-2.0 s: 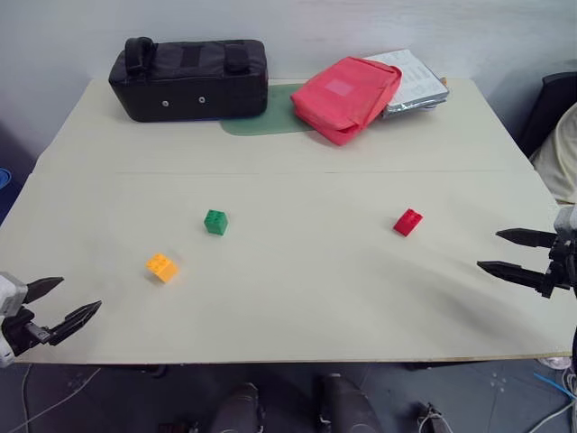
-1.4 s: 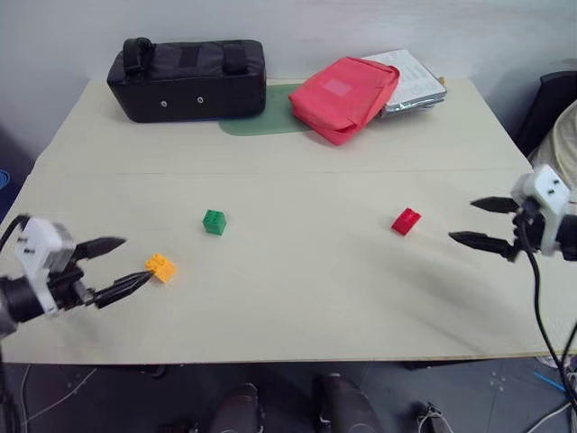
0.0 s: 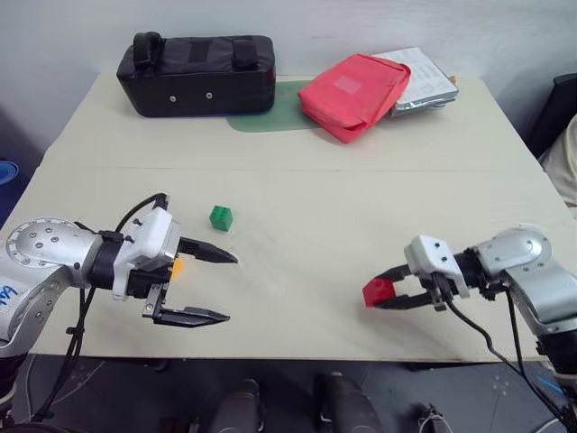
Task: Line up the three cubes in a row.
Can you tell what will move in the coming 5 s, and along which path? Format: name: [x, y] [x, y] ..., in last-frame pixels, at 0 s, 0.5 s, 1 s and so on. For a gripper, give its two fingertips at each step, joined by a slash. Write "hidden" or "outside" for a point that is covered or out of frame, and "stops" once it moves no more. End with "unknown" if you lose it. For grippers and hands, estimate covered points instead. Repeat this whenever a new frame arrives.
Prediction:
red cube: [379, 292] [380, 300] [380, 300] [380, 300] [381, 301] [382, 301] [382, 301] [385, 302] [388, 303] stops
green cube: [222, 218] [222, 218] [221, 219] [221, 219] [220, 219] [222, 218] [225, 217] [238, 232] [260, 252] [287, 272] [308, 288]
orange cube: [169, 263] hidden hidden hidden [166, 263] [169, 261] [171, 260] [174, 259] [177, 257] stops
left gripper: [238, 262]/[230, 318] [252, 264]/[243, 321] [215, 250]/[218, 297] [169, 232]/[189, 268] [145, 216]/[177, 240] [214, 206]/[232, 217] [229, 208]/[242, 219] [244, 220]/[253, 236] [268, 241]/[275, 263] [297, 265]/[300, 285] [318, 281]/[319, 305]
right gripper: [372, 279]/[374, 306] [372, 289]/[375, 312] [374, 260]/[377, 295] [379, 229]/[378, 270] [380, 205]/[376, 251] [362, 212]/[356, 259] [357, 217]/[350, 264] [367, 238]/[362, 286] [380, 258]/[376, 306] [389, 269]/[384, 318] [395, 277]/[391, 327]

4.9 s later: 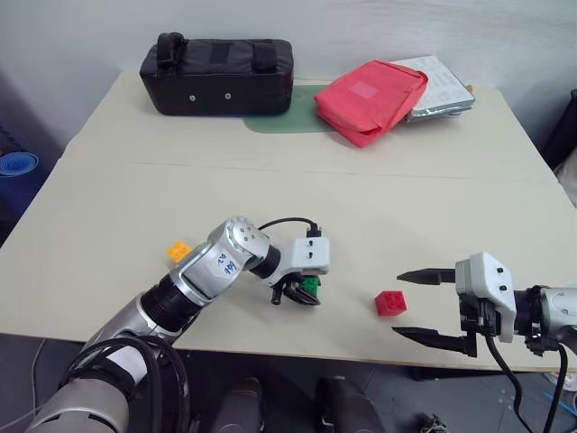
green cube: [308, 288] [306, 291] [307, 293] [301, 294] [307, 296] [315, 299] [311, 300] [307, 301] stops
orange cube: [182, 255] [177, 256] [179, 255] [177, 256] [181, 256] [183, 256] [179, 259] [172, 262] [172, 262] [167, 264] [176, 269]
left gripper: [320, 283]/[320, 303] [310, 271]/[313, 310] [318, 277]/[309, 317] [316, 289]/[311, 308] [322, 288]/[320, 312] [329, 288]/[331, 316] [297, 255]/[298, 296] [161, 251]/[184, 282] [150, 244]/[177, 270] [157, 251]/[181, 269] [175, 260]/[192, 275]
right gripper: [396, 277]/[391, 327] [393, 275]/[389, 326] [393, 269]/[387, 318] [392, 271]/[386, 320] [392, 272]/[385, 321] [392, 274]/[386, 324] [394, 261]/[389, 309] [383, 232]/[384, 280] [369, 229]/[372, 278] [364, 233]/[366, 282] [367, 238]/[369, 288]

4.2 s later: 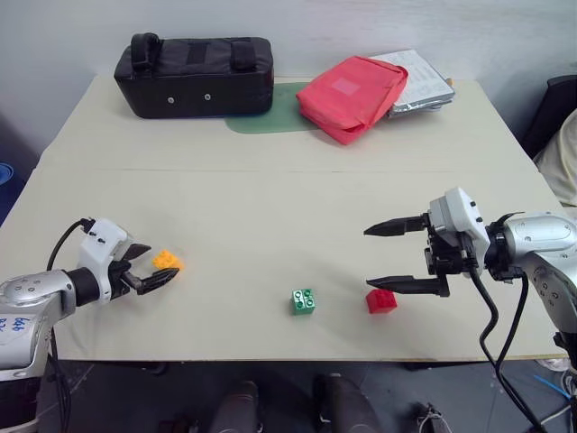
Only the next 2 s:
orange cube: [168, 264] [166, 264] [195, 279] [236, 297] [231, 299]
left gripper: [151, 247]/[179, 269] [160, 253]/[182, 269] [196, 268]/[209, 287] [240, 285]/[246, 311] [239, 287]/[241, 315]
right gripper: [363, 233]/[366, 281] [364, 233]/[366, 282] [373, 248]/[375, 298] [385, 268]/[387, 320] [386, 264]/[388, 316]

